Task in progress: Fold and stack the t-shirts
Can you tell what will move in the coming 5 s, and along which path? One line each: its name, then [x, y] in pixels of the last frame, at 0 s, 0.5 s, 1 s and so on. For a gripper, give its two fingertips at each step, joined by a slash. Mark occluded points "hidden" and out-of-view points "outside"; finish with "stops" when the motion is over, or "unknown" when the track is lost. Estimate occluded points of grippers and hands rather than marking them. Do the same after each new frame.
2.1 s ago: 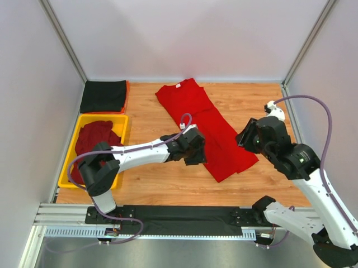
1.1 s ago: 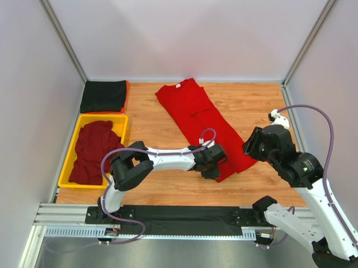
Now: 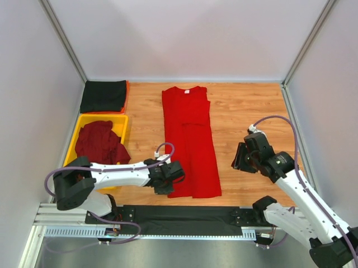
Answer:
robot's left gripper: [168, 193]/[168, 193] [155, 190]/[166, 189] [161, 197]/[168, 197] [158, 197]/[166, 197] [153, 196]/[162, 196] [156, 196]/[166, 195] [163, 196]/[163, 196] [161, 198]/[161, 198] [158, 197]/[165, 196] [163, 197]/[166, 196] [165, 196]/[165, 196]
robot's right gripper: [233, 165]/[239, 166] [218, 181]/[224, 183] [215, 195]/[221, 196] [218, 195]/[220, 196] [218, 194]/[222, 195] [215, 194]/[220, 195] [214, 194]/[217, 195] stops

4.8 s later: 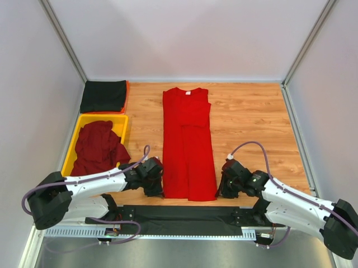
bright red t-shirt: [189, 145] [189, 146] [187, 136] [187, 127] [187, 122] stops
robot's left gripper: [164, 196]/[164, 196] [166, 198]/[166, 198] [167, 174]/[167, 174] [168, 139]/[168, 139] [164, 119]/[164, 119] [164, 115]/[164, 115] [163, 115]/[164, 114] [157, 113]/[161, 112] [166, 114]/[168, 114] [158, 112]/[161, 111] [158, 141]/[163, 140]
robot's right gripper: [216, 196]/[216, 196] [215, 195]/[215, 195] [210, 172]/[210, 172] [203, 134]/[203, 134] [207, 120]/[207, 120] [208, 119]/[208, 119] [206, 116]/[206, 116] [210, 116]/[213, 116] [208, 117]/[210, 117] [207, 123]/[212, 124] [209, 143]/[214, 144]

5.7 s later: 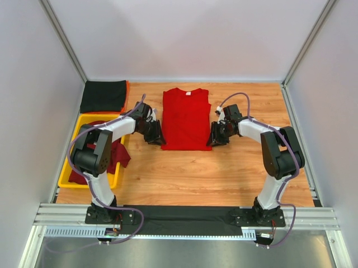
bright red t-shirt: [186, 120] [186, 120] [186, 120] [187, 122] [187, 124] [187, 129] [188, 133] stops
robot's left gripper: [163, 145]/[166, 143] [163, 145]/[166, 144] [163, 145]/[166, 144] [164, 145]/[164, 145] [163, 152]/[163, 152] [164, 158]/[164, 158] [156, 167]/[161, 165] [160, 169]/[166, 167] stops
robot's right gripper: [207, 145]/[211, 145] [207, 144]/[210, 144] [207, 142]/[210, 143] [210, 142]/[210, 142] [211, 149]/[211, 149] [213, 155]/[213, 155] [218, 162]/[222, 163] [214, 165]/[219, 167] [214, 165]/[217, 166] [216, 166]/[216, 166] [217, 165]/[222, 167]

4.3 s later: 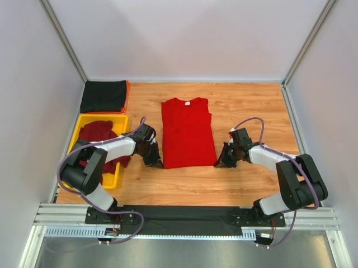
bright red t-shirt: [188, 133] [189, 134] [190, 135] [190, 135] [190, 135] [191, 137] [192, 138] [192, 139] [192, 134] [192, 128] [193, 125]
robot's left gripper: [163, 167]/[163, 167] [162, 168]/[162, 168] [162, 164]/[168, 162] [164, 167]/[168, 165] [167, 167]/[167, 167] [162, 170]/[167, 168] [168, 171]/[168, 171] [166, 169]/[166, 169] [165, 151]/[165, 151] [164, 127]/[164, 127] [169, 108]/[169, 108]
robot's right gripper: [215, 165]/[215, 165] [217, 165]/[221, 167] [216, 164]/[222, 167] [218, 165]/[219, 165] [218, 165]/[218, 165] [219, 169]/[219, 169] [219, 169]/[219, 169] [221, 169]/[221, 169] [225, 151]/[225, 151] [223, 128]/[223, 128] [222, 111]/[222, 111]

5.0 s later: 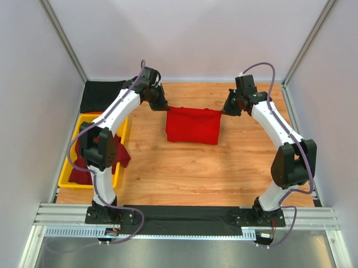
robot's left gripper: [169, 109]/[169, 109] [172, 103]/[172, 103] [171, 99]/[174, 98] [174, 105]/[177, 104] [168, 127]/[171, 126] [168, 123]/[171, 122] [169, 124]/[172, 123] [165, 133]/[168, 132] [165, 129]/[169, 128] [162, 142]/[165, 141] [159, 119]/[168, 117]
robot's right gripper: [222, 112]/[222, 112] [220, 105]/[220, 105] [214, 102]/[217, 103] [215, 110]/[217, 111] [211, 127]/[213, 128] [207, 124]/[209, 125] [187, 116]/[187, 116] [184, 130]/[185, 131] [191, 128]/[192, 128] [198, 134]/[200, 135] [208, 124]/[216, 127]

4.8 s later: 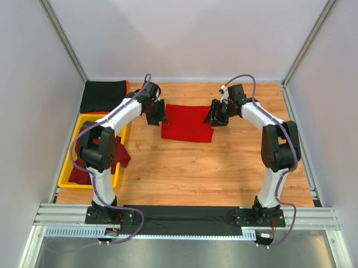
bright red t-shirt: [187, 123] [187, 123] [187, 123] [187, 123] [187, 123] [187, 123] [187, 123] [187, 123] [187, 123] [171, 110] [142, 99]
robot's left gripper: [159, 125]/[167, 123] [160, 123]/[166, 122] [158, 127]/[164, 125] [166, 124]/[167, 124] [164, 144]/[164, 144] [156, 118]/[164, 115] [159, 124]/[167, 122] [161, 124]/[168, 122] [166, 127]/[166, 127] [157, 102]/[157, 102] [131, 91]/[131, 91]
robot's right gripper: [204, 123]/[210, 125] [211, 129]/[217, 132] [212, 130]/[216, 132] [212, 127]/[213, 127] [207, 132]/[208, 133] [208, 128]/[212, 129] [207, 122]/[216, 124] [206, 125]/[216, 127] [207, 122]/[217, 125] stops

